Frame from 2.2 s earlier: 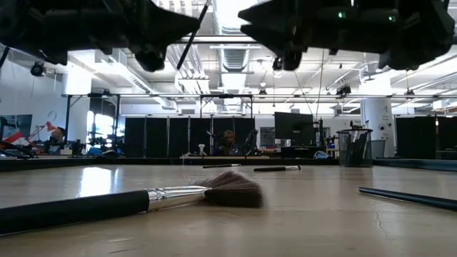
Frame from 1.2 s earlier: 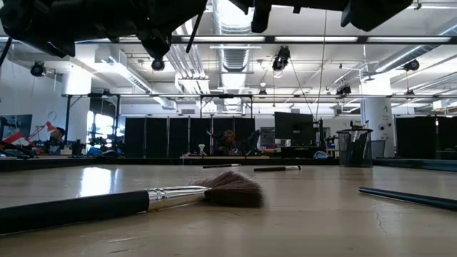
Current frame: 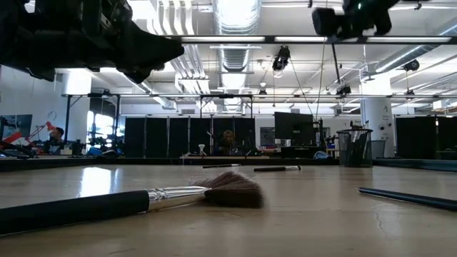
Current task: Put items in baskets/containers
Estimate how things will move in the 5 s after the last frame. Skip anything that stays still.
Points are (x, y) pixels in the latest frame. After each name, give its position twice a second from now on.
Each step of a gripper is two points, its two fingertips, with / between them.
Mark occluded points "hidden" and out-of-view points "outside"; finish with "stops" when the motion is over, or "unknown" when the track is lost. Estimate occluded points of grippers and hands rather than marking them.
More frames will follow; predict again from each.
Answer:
slim black makeup brush: (334, 53) (340, 78) (346, 104) (351, 126) (352, 133) (352, 141) (353, 146) stops
medium black and silver makeup brush: (278, 168) (278, 168) (278, 168) (278, 168) (278, 168) (278, 168) (276, 168) (274, 166) (259, 146) (221, 118) (195, 113)
robot's left gripper: (182, 51)/(181, 48) (179, 58)/(178, 55) (179, 59)/(178, 56) (178, 67)/(177, 65) (178, 69)/(177, 67) (178, 75)/(176, 72) (176, 85)/(174, 83) (176, 108)/(175, 105) (175, 122)/(174, 118) (179, 117)/(179, 110) (175, 122)/(175, 116)
robot's right gripper: (327, 42)/(327, 42) (344, 93)/(345, 93) (348, 113)/(349, 113) (340, 111)/(348, 110) (309, 107)/(313, 109) (299, 147)/(300, 147) (297, 174)/(296, 171) (301, 171)/(301, 171) (282, 151)/(282, 151) (250, 111)/(250, 110) (222, 104)/(222, 103)

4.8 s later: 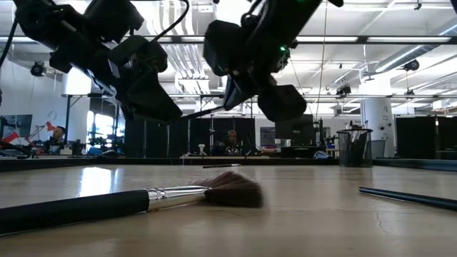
medium black and silver makeup brush: (197, 114) (191, 112) (196, 175) (196, 175) (193, 175) (189, 168) (179, 141) (169, 134) (177, 115) (198, 83) (219, 51)
robot's left gripper: (178, 120)/(179, 114) (176, 121)/(175, 114) (177, 119)/(176, 112) (166, 132)/(165, 126) (163, 145)/(163, 140) (166, 142)/(166, 136) (166, 137)/(166, 131) (164, 140)/(163, 136) (176, 121)/(176, 120) (206, 69)/(205, 68) (228, 56)/(227, 55)
robot's right gripper: (228, 107)/(228, 107) (217, 97)/(217, 97) (217, 98)/(217, 98) (239, 166)/(237, 163) (239, 176)/(235, 173) (234, 171)/(234, 171) (214, 140)/(214, 140) (206, 129)/(206, 129) (230, 113)/(229, 111) (221, 41)/(224, 50) (220, 17)/(220, 29)

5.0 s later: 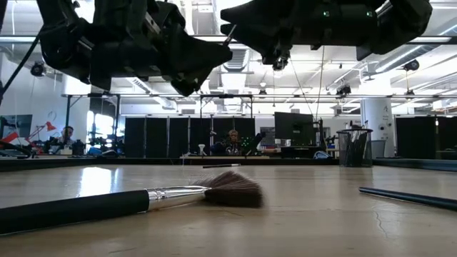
medium black and silver makeup brush: (219, 51) (216, 55) (215, 57) (230, 63) (265, 75) (313, 95) (355, 116) (353, 129) (352, 140) (350, 142) (348, 143)
robot's left gripper: (228, 56)/(227, 55) (227, 53)/(226, 51) (225, 69)/(223, 61) (207, 62)/(203, 54) (186, 82)/(183, 76) (183, 85)/(179, 80) (183, 85)/(179, 79) (183, 86)/(179, 81) (183, 86)/(179, 80) (185, 94)/(183, 89) (189, 114)/(190, 112)
robot's right gripper: (220, 17)/(220, 29) (219, 21)/(219, 22) (220, 22)/(220, 23) (220, 25)/(220, 25) (248, 48)/(248, 49) (331, 76)/(331, 76) (349, 97)/(350, 97) (349, 113)/(349, 113) (345, 121)/(351, 120) (336, 99)/(336, 99) (308, 78)/(308, 78)

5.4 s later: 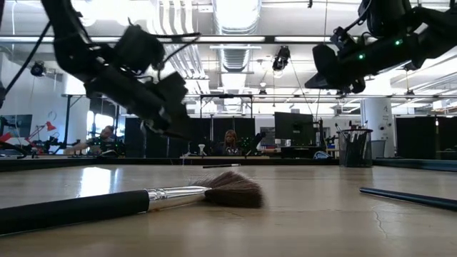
thin black and silver makeup brush: (222, 166) (222, 166) (220, 166) (218, 166) (207, 148) (201, 117) (210, 45) (216, 26) (236, 29) (256, 33) (281, 51)
robot's left gripper: (198, 138)/(201, 136) (204, 147)/(210, 146) (200, 165)/(205, 165) (185, 180)/(185, 180) (176, 170)/(176, 170) (175, 129)/(175, 129) (189, 57)/(189, 57) (194, 42)/(194, 42) (194, 43)/(194, 43) (194, 61)/(194, 57) (193, 75)/(193, 69)
robot's right gripper: (305, 87)/(305, 87) (303, 90)/(303, 90) (303, 90)/(303, 90) (303, 90)/(303, 90) (301, 89)/(301, 89) (274, 86)/(275, 87) (244, 53)/(244, 65) (222, 8)/(223, 20) outside/(221, 4) (234, 8)/(234, 8) (313, 46)/(314, 46)

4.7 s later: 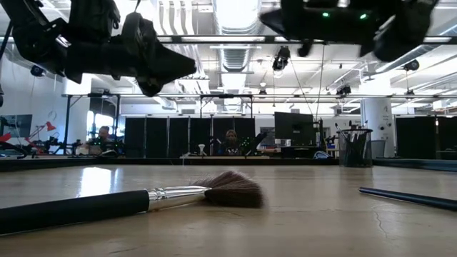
thin black and silver makeup brush: (264, 34) (293, 63) (322, 91) (351, 120) (353, 138) (353, 145) stops
large fan makeup brush: (130, 202) (130, 202) (130, 202) (130, 202) (130, 202) (130, 202) (130, 202) (130, 202) (130, 203) (131, 205) (160, 147)
robot's left gripper: (194, 69)/(193, 63) (193, 75)/(192, 70) (193, 75)/(193, 70) (193, 76)/(192, 71) (192, 80)/(191, 76) (191, 84)/(190, 79) (190, 87)/(189, 82) (183, 98)/(182, 94) (180, 106)/(178, 102) (177, 111)/(176, 107) (158, 126)/(155, 119)
robot's right gripper: (258, 17)/(258, 18) (347, 60)/(347, 61) (358, 81)/(358, 81) (345, 106)/(346, 106) (340, 117)/(345, 116) (332, 105)/(334, 105) (343, 113)/(343, 113) (327, 112)/(328, 113) (228, 149)/(223, 152) (234, 202)/(225, 195) (237, 152)/(237, 151)

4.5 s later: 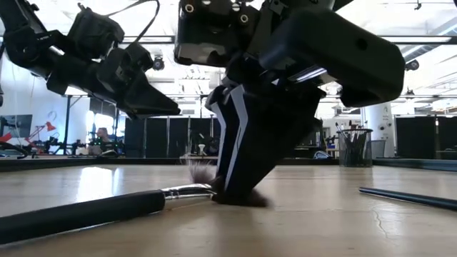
large fan makeup brush: (131, 205) (160, 147) (185, 97) (182, 90) (180, 85) (181, 82) (180, 79) (177, 78) (174, 70) (179, 51) (196, 48)
robot's left gripper: (177, 111)/(176, 107) (158, 126)/(155, 119) (165, 103)/(162, 94) (175, 100)/(173, 91) (176, 91)/(174, 82) (178, 91)/(176, 82) (178, 92)/(176, 83) (183, 84)/(181, 76) (179, 79)/(178, 77) (189, 59)/(188, 57) (211, 62)/(211, 60)
robot's right gripper: (234, 202)/(225, 195) (237, 152)/(237, 151) (224, 86)/(224, 86) (215, 81)/(215, 81) (207, 70)/(207, 69) (212, 73)/(212, 73) (206, 65)/(206, 64) (203, 63)/(203, 62) (243, 58)/(247, 54) (208, 31)/(216, 39) (201, 18)/(216, 36)

